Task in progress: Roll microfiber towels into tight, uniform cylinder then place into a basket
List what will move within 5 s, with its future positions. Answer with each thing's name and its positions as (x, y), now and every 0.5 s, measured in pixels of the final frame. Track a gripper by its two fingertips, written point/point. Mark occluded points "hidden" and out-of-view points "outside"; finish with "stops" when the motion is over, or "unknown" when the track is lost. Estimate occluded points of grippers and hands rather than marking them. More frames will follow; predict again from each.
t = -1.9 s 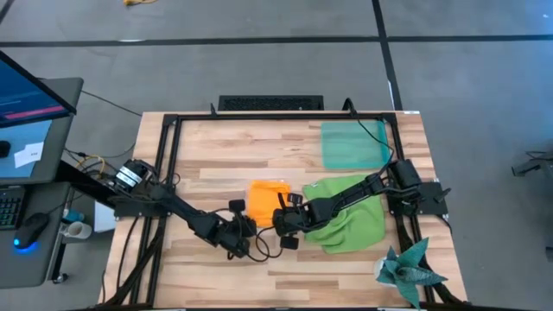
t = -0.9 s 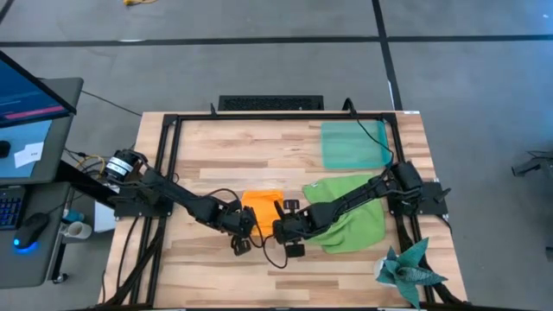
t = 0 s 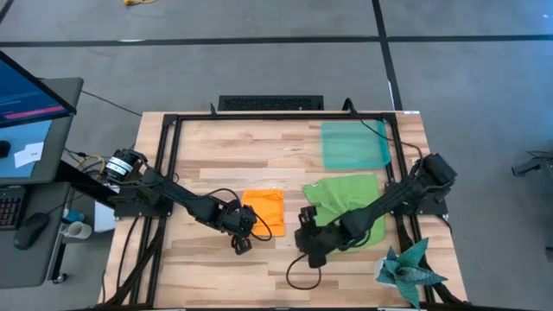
robot's right gripper: (296, 239)/(295, 231) (279, 234)/(278, 227) (278, 230)/(275, 218) (280, 230)/(277, 219) (277, 232)/(275, 222) (277, 229)/(275, 218) (277, 226)/(277, 217) (277, 222)/(277, 222) (279, 227)/(279, 226) stops

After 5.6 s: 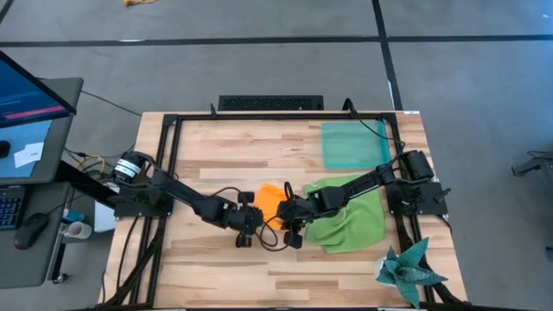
orange microfiber towel: (270, 206) (274, 227) (273, 225) (272, 224) stops
robot's left gripper: (258, 217)/(258, 222) (256, 248)/(256, 248) (256, 242)/(256, 242) (255, 240)/(255, 241) (255, 239)/(255, 239) (255, 239)/(255, 239) (255, 238)/(255, 239) (256, 234)/(257, 237) (256, 232)/(258, 239) (260, 227)/(261, 234) (261, 226)/(261, 234)
robot's right gripper: (282, 230)/(282, 230) (289, 246)/(289, 246) (286, 237)/(287, 236) (285, 238)/(286, 234) (287, 237)/(287, 232) (275, 246)/(274, 241) (277, 236)/(277, 232) stops

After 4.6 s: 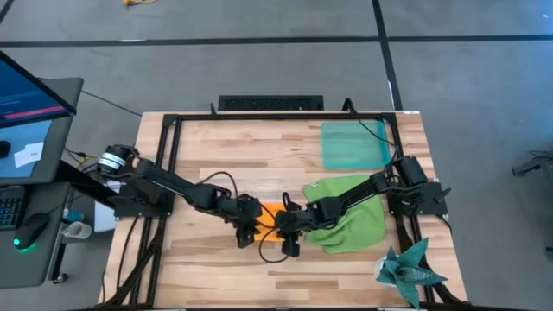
robot's right gripper: (279, 238)/(280, 233) (279, 238)/(280, 233) (279, 238)/(280, 233) (281, 238)/(281, 234) (281, 238)/(281, 234) (281, 238)/(281, 234) (280, 238)/(281, 234) (281, 239)/(282, 231) (296, 228)/(296, 220) (291, 237)/(289, 229) (288, 228)/(285, 216)

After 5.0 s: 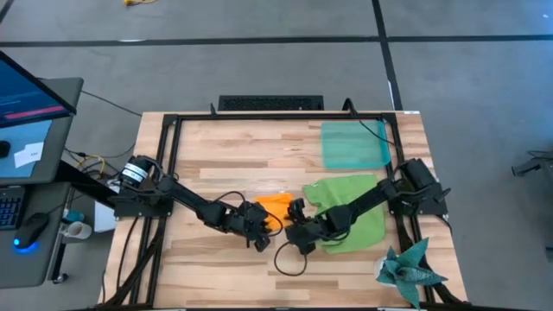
orange microfiber towel: (274, 213) (276, 212) (274, 211) (273, 210) (273, 210) (273, 209) (273, 211) (275, 222) (276, 234) stops
robot's left gripper: (266, 223)/(270, 229) (270, 224)/(272, 231) (268, 230)/(267, 238) (265, 223)/(265, 230) (266, 219)/(266, 227) (263, 219)/(264, 226) (264, 225)/(264, 225) (262, 241)/(262, 242) (260, 250)/(260, 251) stops
robot's right gripper: (288, 228)/(285, 216) (288, 223)/(287, 213) (287, 223)/(287, 214) (287, 223)/(287, 214) (287, 224)/(287, 215) (287, 225)/(287, 216) (287, 221)/(287, 220) (289, 242)/(289, 242) (289, 250)/(289, 249) (286, 244)/(287, 244) (286, 242)/(286, 242)

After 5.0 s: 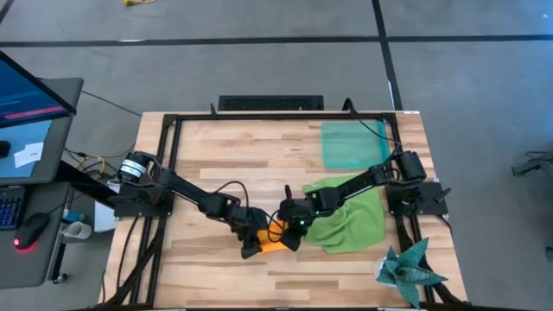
robot's left gripper: (258, 248)/(259, 253) (256, 240)/(255, 246) (264, 245)/(263, 251) (263, 240)/(262, 246) (266, 238)/(266, 244) (261, 235)/(262, 241) (258, 237)/(259, 243) (258, 237)/(259, 243) (258, 237)/(259, 243) (258, 237)/(259, 243) (256, 233)/(258, 238)
robot's right gripper: (286, 242)/(286, 242) (286, 241)/(286, 240) (285, 241)/(286, 240) (285, 242)/(286, 241) (285, 241)/(286, 240) (284, 241)/(286, 239) (286, 243)/(288, 239) (291, 236)/(291, 230) (281, 243)/(281, 238) (285, 238)/(285, 237) (286, 238)/(286, 237)

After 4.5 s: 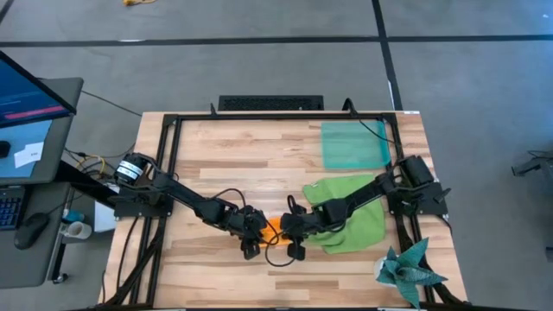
robot's right gripper: (285, 238)/(285, 237) (286, 238)/(286, 237) (285, 239)/(285, 236) (284, 238)/(285, 235) (297, 238)/(297, 234) (291, 238)/(290, 234) (289, 244)/(286, 233) (289, 241)/(288, 230) (301, 230)/(301, 217) (290, 242)/(288, 231) (288, 239)/(287, 230)

